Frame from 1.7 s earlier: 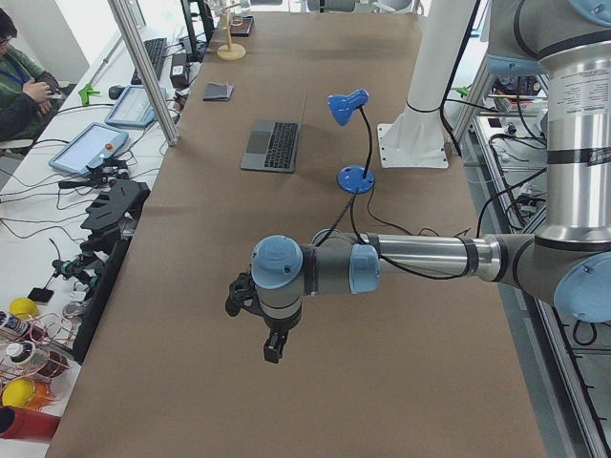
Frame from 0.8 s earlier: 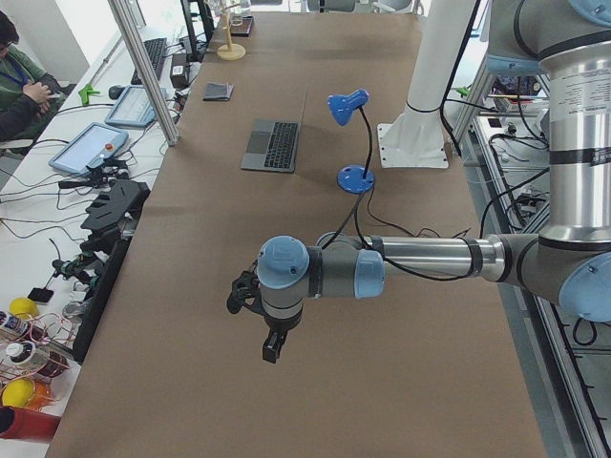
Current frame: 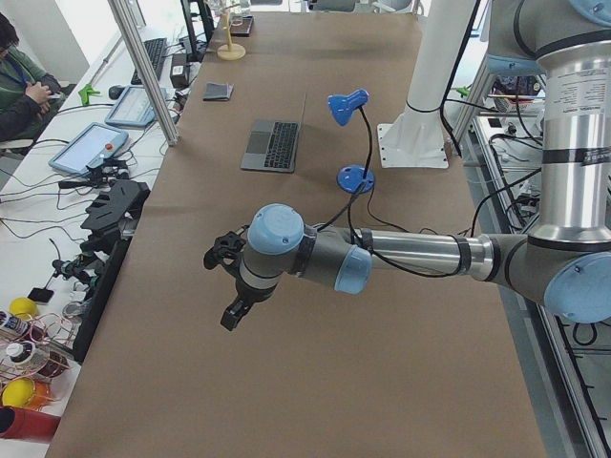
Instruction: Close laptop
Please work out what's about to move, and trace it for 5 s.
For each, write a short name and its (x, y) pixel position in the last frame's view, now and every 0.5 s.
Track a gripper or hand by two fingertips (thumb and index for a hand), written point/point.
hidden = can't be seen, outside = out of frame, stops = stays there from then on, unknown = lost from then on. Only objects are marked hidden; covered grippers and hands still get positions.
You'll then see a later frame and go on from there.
robot's left gripper: (234, 324)/(258, 295) (211, 290)/(239, 267) (224, 248)/(250, 229) (253, 210)/(271, 188) (291, 186)/(303, 163) (317, 167)/(326, 146) (325, 150)/(327, 144) (325, 138)/(325, 138) (321, 132)/(321, 132) (307, 131)/(307, 131) (301, 130)/(301, 130)
robot's right gripper: (313, 12)/(309, 4) (307, 14)/(302, 7) (302, 31)/(299, 27) (307, 51)/(305, 50) (323, 70)/(322, 71) (334, 84)/(333, 84) (331, 89)/(331, 89) (326, 93)/(326, 93) (321, 94)/(321, 94) (314, 91)/(314, 91) (308, 90)/(308, 90)

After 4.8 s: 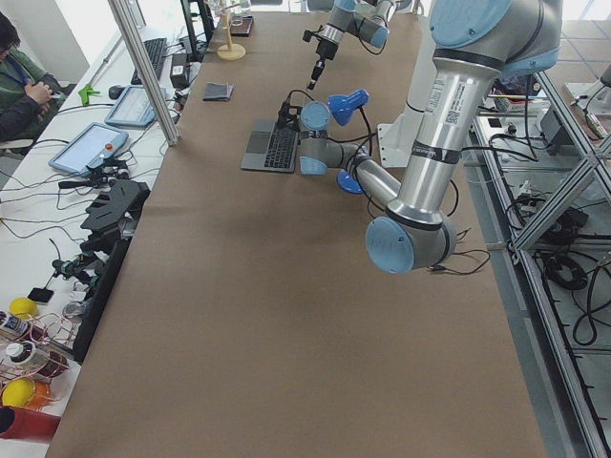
robot's left gripper: (303, 131)/(303, 131) (299, 130)/(299, 130) (290, 130)/(290, 130) (276, 131)/(276, 131) (266, 137)/(266, 137) (256, 145)/(256, 145) (249, 155)/(249, 155) (248, 153)/(248, 153) (255, 141)/(255, 141) (256, 143)/(258, 133) (250, 158)/(259, 138)
robot's right gripper: (311, 91)/(311, 91) (303, 90)/(303, 90) (297, 90)/(297, 90) (290, 91)/(290, 91) (276, 96)/(276, 96) (268, 104)/(268, 104) (265, 111)/(265, 111) (264, 112)/(264, 112) (266, 107)/(266, 107) (272, 90)/(275, 87) (285, 65)/(289, 57)

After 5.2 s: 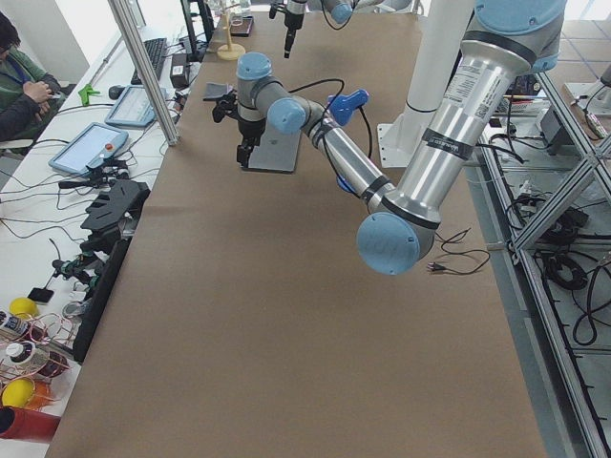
hand on the left: (32, 82)/(46, 85) (32, 82)/(46, 85) (32, 82)/(46, 85) (32, 82)/(46, 85) (32, 82)/(46, 85) (32, 82)/(46, 85) (32, 82)/(46, 85) (41, 87)/(53, 90) (52, 92)/(61, 96) outside outside
hand on the right: (43, 100)/(40, 113) (43, 100)/(40, 113) (43, 100)/(40, 113) (43, 100)/(40, 113) (43, 100)/(40, 113) (43, 100)/(40, 113) (43, 100)/(40, 113) (49, 99)/(47, 112) (55, 98)/(53, 111) (49, 106)/(53, 113) outside
robot's left gripper: (242, 171)/(254, 152) (217, 215)/(234, 193) (201, 272)/(221, 244) (222, 327)/(242, 293) (247, 340)/(259, 303) (247, 339)/(256, 303) (253, 345)/(262, 309) (254, 336)/(265, 302) stops
robot's right gripper: (290, 56)/(293, 46) (298, 27)/(297, 17) (310, 4)/outside (322, 4)/outside (325, 6)/outside stops

